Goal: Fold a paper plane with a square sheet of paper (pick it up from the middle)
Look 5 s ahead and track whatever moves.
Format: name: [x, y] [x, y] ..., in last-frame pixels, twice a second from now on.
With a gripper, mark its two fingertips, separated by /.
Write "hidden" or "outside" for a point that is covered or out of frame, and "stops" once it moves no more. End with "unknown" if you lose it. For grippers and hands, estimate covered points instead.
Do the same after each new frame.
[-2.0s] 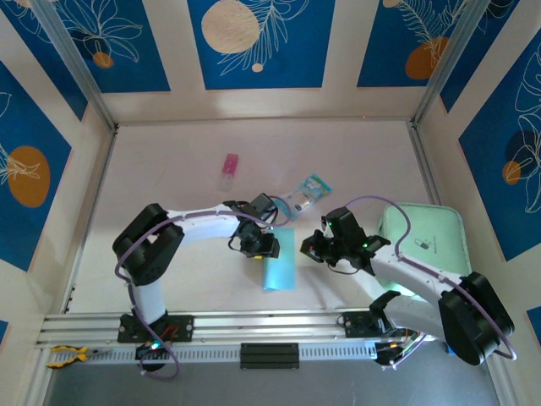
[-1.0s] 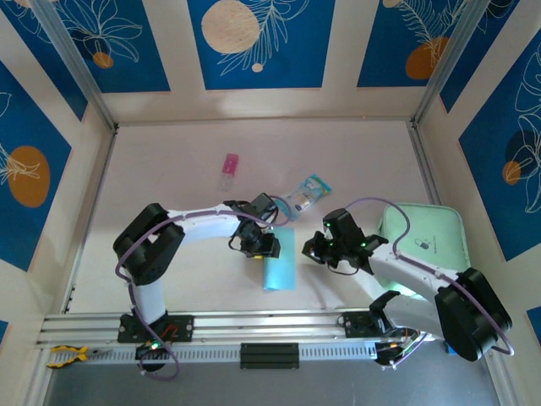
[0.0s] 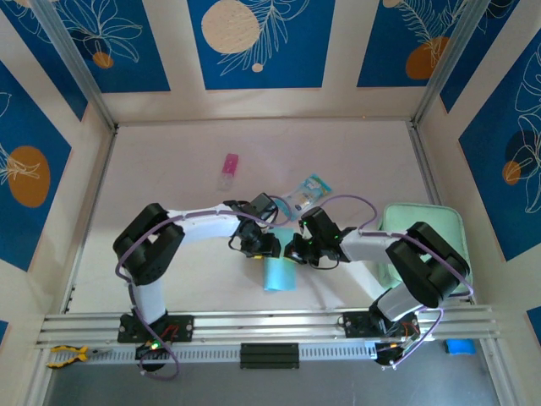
robot's left gripper: [264, 257]/[275, 258] [274, 242]/[279, 242] [280, 251]/[281, 251] [270, 261]/[271, 261] [273, 256]/[273, 256] [278, 262]/[279, 262] [277, 268]/[277, 268] [274, 273]/[274, 273] [275, 283]/[276, 283] [274, 283]/[275, 283] [273, 289]/[275, 289]

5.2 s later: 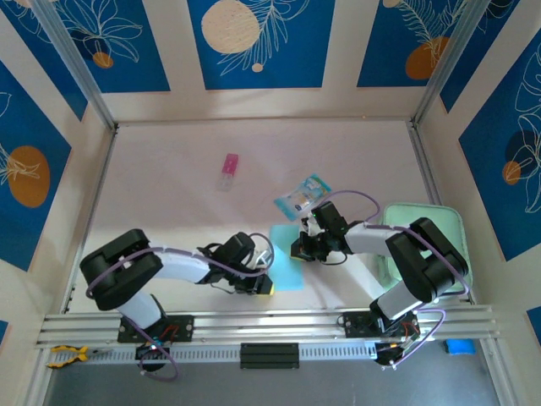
robot's left gripper: [271, 293]/[272, 293] [267, 257]/[269, 257] [271, 256]/[272, 256] [269, 256]/[272, 256] [270, 249]/[272, 248] [270, 241]/[273, 241] [267, 240]/[270, 240] [269, 235]/[271, 235] [267, 234]/[269, 234] [265, 230]/[266, 229] [265, 225]/[267, 224]

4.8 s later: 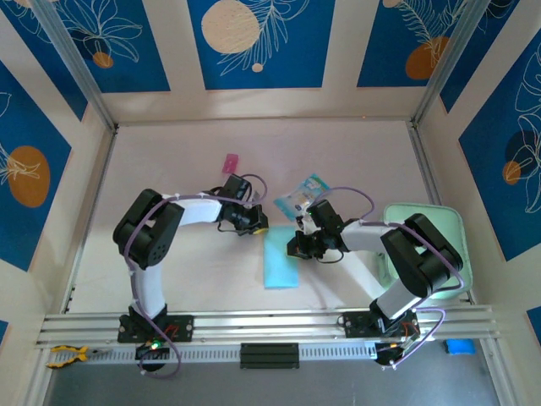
robot's left gripper: [265, 229]/[267, 228] [265, 224]/[267, 224] [257, 217]/[261, 215] [265, 255]/[269, 255] [265, 266]/[269, 266] [273, 268]/[275, 269] [267, 277]/[270, 277] [270, 236]/[274, 236] stops
robot's right gripper: [288, 254]/[289, 254] [288, 256]/[289, 256] [288, 257]/[289, 257] [290, 257]/[290, 257] [290, 257]/[290, 257] [289, 257]/[290, 257] [288, 258]/[289, 258] [297, 248]/[303, 250] [298, 273]/[306, 278] [292, 276]/[303, 282] [286, 274]/[294, 279]

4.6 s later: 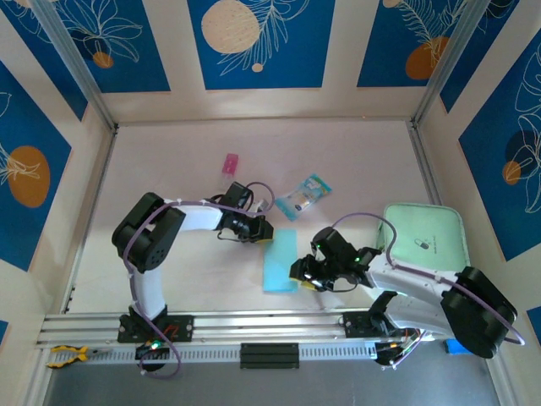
light blue sheet of paper: [281, 261] [280, 260] [280, 260] [279, 261] [279, 261] [279, 261] [279, 261] [275, 256] [269, 250] stops
robot's left gripper: [270, 239]/[273, 238] [270, 239]/[273, 238] [270, 239]/[273, 238] [270, 239]/[273, 238] [269, 239]/[273, 238] [269, 239]/[273, 238] [269, 238]/[273, 237] [254, 229]/[265, 226] [243, 229]/[257, 227] [256, 250]/[268, 255] [265, 265]/[280, 285]
robot's right gripper: [292, 276]/[303, 282] [284, 271]/[292, 276] [280, 263]/[288, 268] [280, 264]/[291, 271] [281, 264]/[292, 272] [281, 261]/[288, 266] [286, 259]/[287, 260] [283, 257]/[284, 257] [272, 247]/[276, 250] stops

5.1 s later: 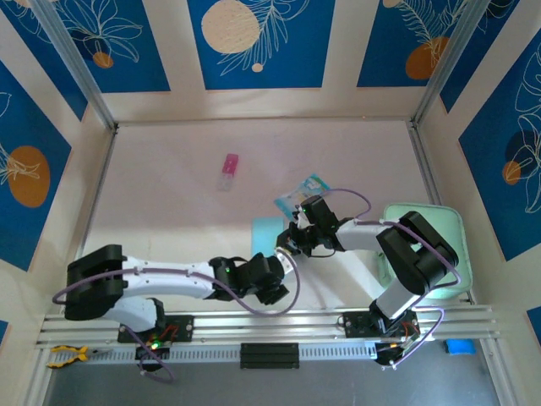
robot's left gripper: [268, 264]/[282, 286] [269, 261]/[279, 277] [274, 267]/[274, 268] [277, 265]/[278, 265] [267, 260]/[268, 260] stops
robot's right gripper: [276, 246]/[277, 247] [276, 246]/[278, 247] [277, 242]/[284, 246] [300, 251]/[305, 254] [287, 267]/[287, 267] [281, 269]/[281, 269] [281, 268]/[282, 269] [286, 268]/[286, 268] [280, 263]/[280, 263] stops

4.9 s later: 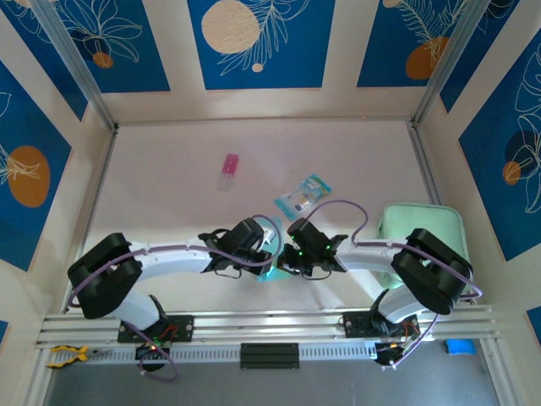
robot's left gripper: [269, 264]/[269, 264] [264, 259]/[265, 259] [261, 258]/[261, 258] stops

